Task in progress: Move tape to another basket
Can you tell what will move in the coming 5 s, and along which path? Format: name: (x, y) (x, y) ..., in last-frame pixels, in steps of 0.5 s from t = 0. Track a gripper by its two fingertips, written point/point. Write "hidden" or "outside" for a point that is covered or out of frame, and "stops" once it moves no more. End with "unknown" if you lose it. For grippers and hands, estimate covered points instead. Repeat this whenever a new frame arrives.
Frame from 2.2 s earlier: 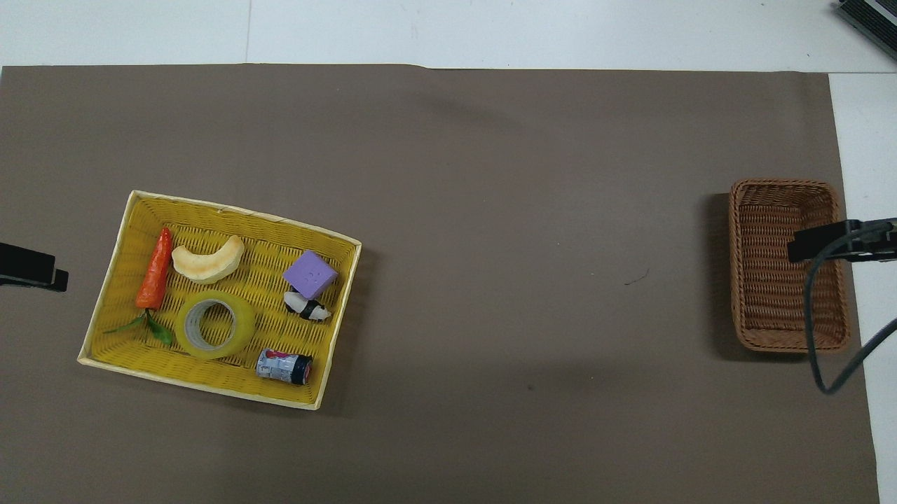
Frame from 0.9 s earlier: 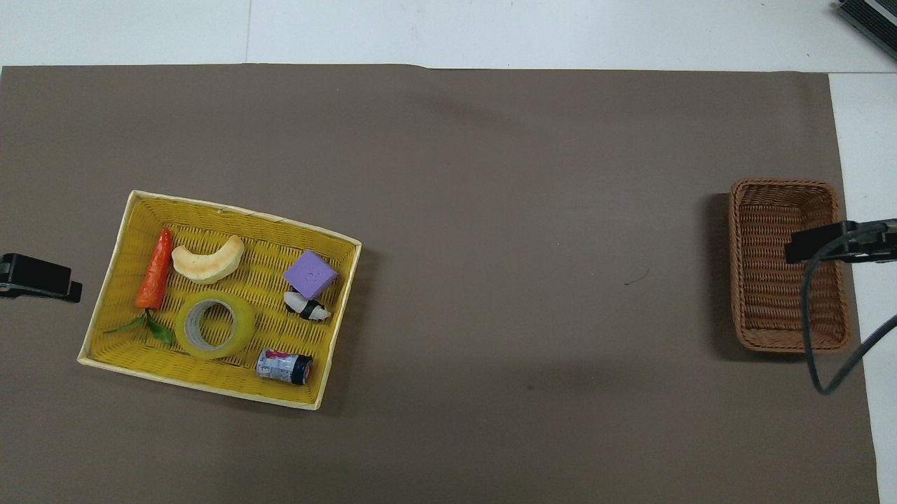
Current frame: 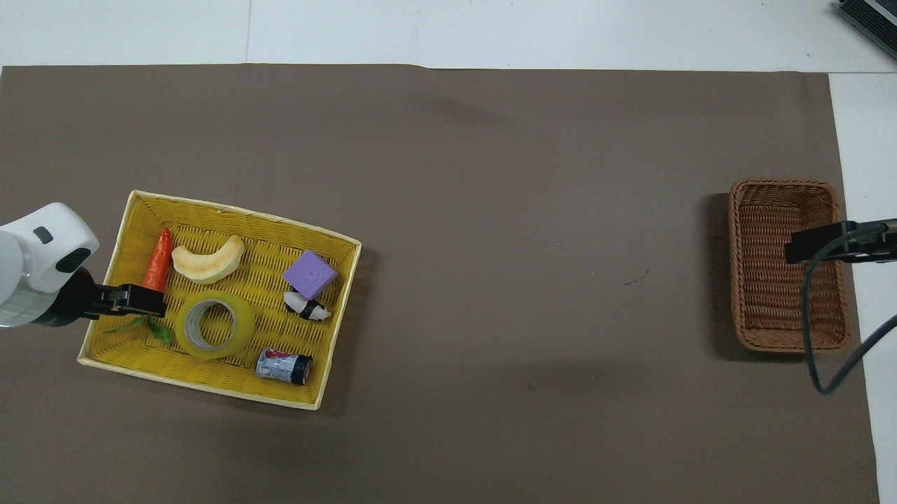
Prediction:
yellow tape roll: (214, 323) (214, 323) (214, 323) (205, 318) (195, 291) (249, 268) (375, 285) (474, 299) (529, 297) (546, 299) (556, 293)
robot's left gripper: (157, 309)/(95, 311) (196, 319)/(141, 319) (209, 324)/(163, 321) (188, 318)/(176, 318) (171, 290)/(158, 290) (233, 266)/(220, 266) (354, 280)/(342, 278) (471, 305)/(459, 305) (512, 294)/(499, 295) (529, 297)/(516, 298) (547, 288)/(498, 301)
robot's right gripper: (876, 252)/(792, 253) (876, 252)/(792, 253) (876, 252)/(792, 253) (876, 252)/(792, 253) (873, 252)/(790, 253) (775, 259)/(710, 259) (634, 263)/(578, 255) (566, 286)/(511, 283) (581, 301)/(531, 304) (567, 304)/(545, 306) (566, 299)/(566, 299)

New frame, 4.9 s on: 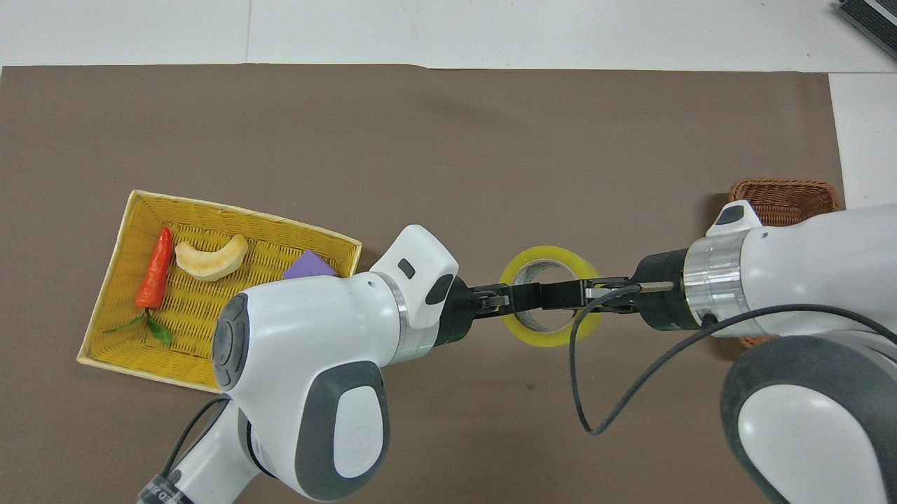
yellow tape roll: (549, 295) (577, 287) (658, 286) (785, 270) (813, 257) (799, 258) (788, 262) stops
robot's left gripper: (540, 290)/(499, 295) (559, 281)/(517, 308) (495, 226)/(464, 263) (452, 217)/(413, 244) (398, 199)/(361, 227) (321, 193)/(274, 210) (219, 185)/(157, 196) (110, 206)/(31, 207) (63, 255)/outside stops
robot's right gripper: (562, 301)/(562, 301) (587, 295)/(587, 295) (663, 293)/(663, 293) (790, 281)/(790, 281) (818, 262)/(818, 262) (796, 262)/(796, 262) (789, 266)/(788, 266) (808, 264)/(786, 258) (852, 217)/(819, 215) (865, 184)/(810, 191) (823, 200)/(759, 198)

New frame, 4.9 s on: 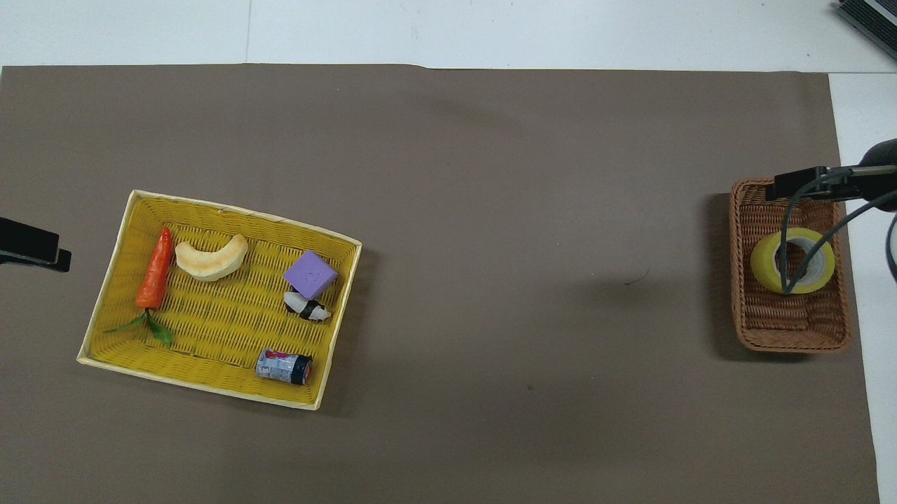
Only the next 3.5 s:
robot's right gripper: (835, 192)/(771, 192) (859, 231)/(786, 224) outside/(819, 256) (896, 266)/(816, 259) outside/(821, 257) stops

